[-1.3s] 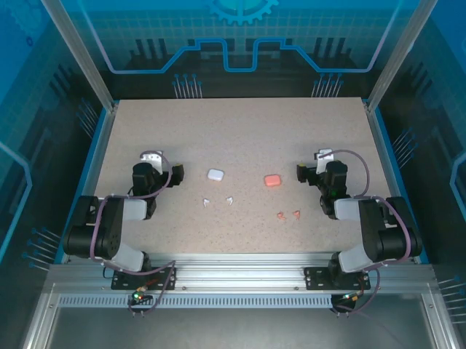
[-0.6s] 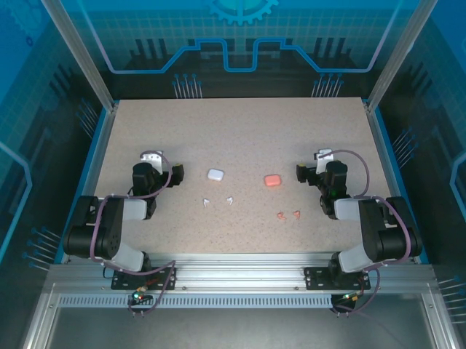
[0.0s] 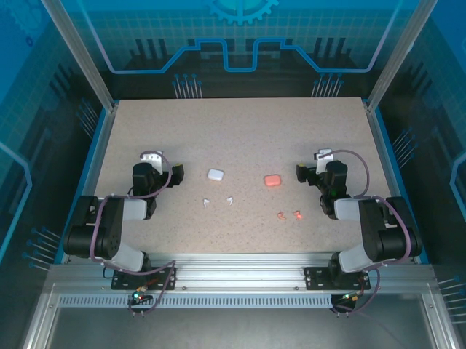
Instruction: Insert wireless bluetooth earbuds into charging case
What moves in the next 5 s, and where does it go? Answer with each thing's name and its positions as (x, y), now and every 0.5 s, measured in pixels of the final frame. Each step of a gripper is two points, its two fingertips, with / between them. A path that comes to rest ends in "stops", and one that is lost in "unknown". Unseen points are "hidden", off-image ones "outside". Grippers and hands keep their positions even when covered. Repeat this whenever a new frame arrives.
coral pink charging case: (272, 180) (272, 180) (272, 180) (272, 180) (272, 180) (272, 180) (272, 180) (272, 180) (271, 177) (269, 166) (268, 157)
robot's left gripper: (154, 162)/(178, 163) (153, 162)/(177, 163) (151, 143)/(175, 137) (197, 158)/(216, 146) (203, 166)/(220, 151) (206, 166)/(222, 151) (207, 167)/(224, 152) (209, 164)/(226, 150) (212, 159)/(228, 146) (231, 166)/(248, 160) (250, 165)/(262, 161)
robot's right gripper: (305, 163)/(329, 162) (305, 160)/(330, 159) (302, 133)/(328, 138) (264, 167)/(288, 168) (261, 182)/(282, 181) (263, 180)/(283, 179) (265, 181)/(284, 180) (266, 181)/(282, 180) (265, 178)/(279, 179) (265, 160)/(277, 167) (261, 151)/(271, 161)

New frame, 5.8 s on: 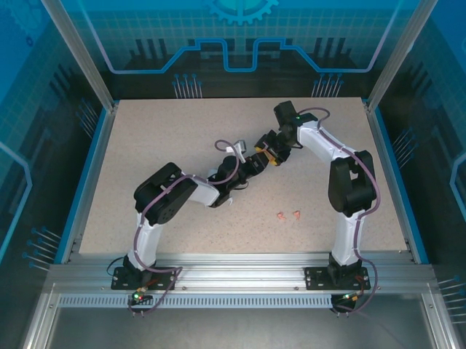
coral pink charging case: (267, 155) (267, 155) (259, 155) (253, 160) (251, 165) (252, 162) (253, 160) (254, 158) stops
robot's left gripper: (263, 156)/(269, 153) (265, 156)/(267, 154) (263, 159)/(266, 158) (249, 155)/(251, 154) (250, 166)/(252, 166) (249, 163)/(251, 163) (250, 157)/(252, 156) (253, 158)/(255, 158) stops
robot's right gripper: (260, 150)/(270, 160) (260, 149)/(270, 159) (265, 129)/(281, 147) (271, 155)/(288, 166) (256, 161)/(273, 165) (263, 159)/(279, 165) (266, 160)/(279, 165) (264, 161)/(271, 165) (261, 158)/(266, 161) (261, 158)/(265, 161) (262, 162)/(266, 164)

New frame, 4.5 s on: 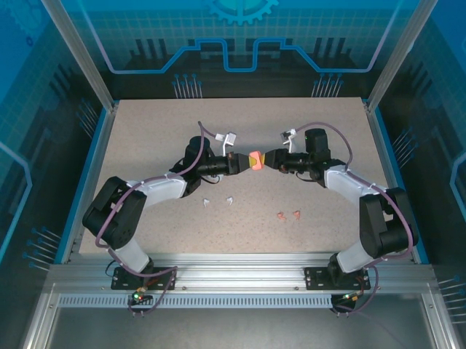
robot's left gripper: (255, 160)/(256, 160) (256, 158)/(257, 158) (256, 157)/(257, 157) (251, 158)/(260, 157) (239, 140)/(250, 145) (244, 159)/(250, 161) (249, 162)/(254, 164) (250, 164)/(254, 166) (252, 166)/(254, 167) stops
robot's right gripper: (261, 158)/(265, 161) (262, 162)/(266, 164) (262, 159)/(263, 160) (264, 156)/(265, 156) (273, 154)/(273, 154) (265, 160)/(265, 160) (263, 161)/(264, 161) (263, 161)/(263, 161) (263, 161)/(263, 160) (263, 160)/(263, 160) (261, 159)/(266, 157)

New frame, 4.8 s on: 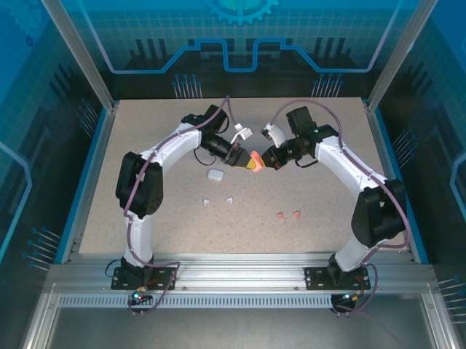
coral pink charging case: (256, 162) (247, 158) (237, 154) (227, 150) (231, 150) (234, 151) (235, 151) (236, 151) (237, 151) (239, 152) (241, 153)
robot's left gripper: (254, 168)/(255, 168) (251, 171)/(252, 172) (234, 156)/(237, 157) (226, 152)/(230, 154) (233, 153)/(236, 155) (234, 154)/(238, 156) (234, 154)/(238, 157) (236, 154)/(239, 156) (238, 154)/(241, 156) (239, 155)/(242, 157) (241, 156)/(245, 159)
robot's right gripper: (263, 160)/(263, 160) (267, 146)/(282, 143) (283, 163)/(301, 166) (275, 204)/(292, 202) (271, 212)/(285, 209) (273, 219)/(288, 216) (269, 222)/(285, 219) (271, 209)/(288, 209) (272, 211)/(286, 212) (273, 211)/(284, 212) (274, 211)/(282, 212)

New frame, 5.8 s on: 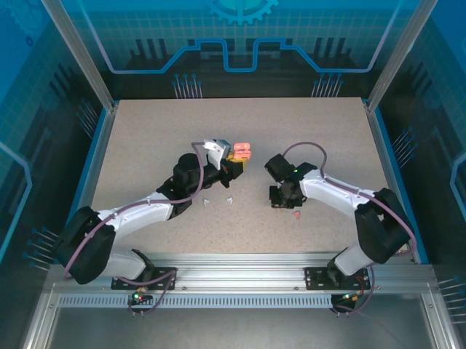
coral pink charging case: (242, 152) (247, 148) (254, 131) (261, 115) (263, 115) (264, 115) (265, 115) (266, 116) (266, 117) (267, 118) (262, 121)
coral pink earbud: (281, 209) hidden hidden (271, 112) (265, 112) (265, 114) hidden hidden hidden hidden (258, 125)
robot's left gripper: (242, 154)/(246, 157) (246, 149)/(250, 153) (252, 124)/(257, 127) (260, 115)/(265, 119) (264, 117)/(269, 121) (265, 116)/(270, 120) (266, 117)/(271, 120) (267, 118)/(271, 121) (266, 118)/(271, 122) stops
robot's right gripper: (278, 203)/(283, 203) (284, 154)/(289, 155) (281, 114)/(286, 115) (277, 105)/(281, 106) (272, 104)/(276, 105) (271, 107)/(274, 108) (269, 108)/(273, 109) (269, 111)/(272, 111) (269, 112)/(272, 113) (268, 114)/(274, 116) (269, 111)/(284, 116)

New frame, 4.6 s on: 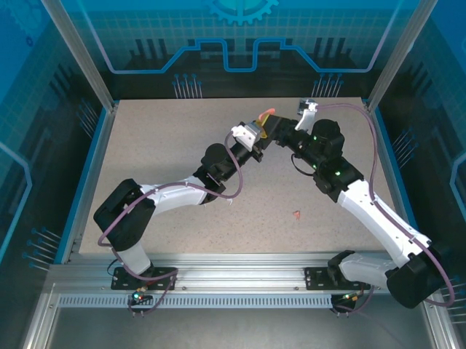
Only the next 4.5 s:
coral pink charging case: (267, 119) (261, 121) (246, 127) (239, 131) (240, 132) (240, 132) (240, 132) (241, 132) stops
coral pink earbud: hidden (258, 125) (244, 131) (237, 135) (237, 136) (238, 136) (238, 136) (239, 136) stops
robot's left gripper: (267, 120)/(272, 124) (261, 122)/(266, 126) (244, 131)/(249, 135) (238, 130)/(244, 134) (239, 132)/(244, 136) (239, 132)/(244, 136) (239, 132)/(244, 136) (240, 132)/(245, 136) stops
robot's right gripper: (268, 113)/(275, 116) (277, 113)/(293, 120) (302, 164)/(321, 175) (293, 196)/(313, 202) (289, 206)/(303, 207) (291, 209)/(304, 210) (293, 213)/(303, 213) stops

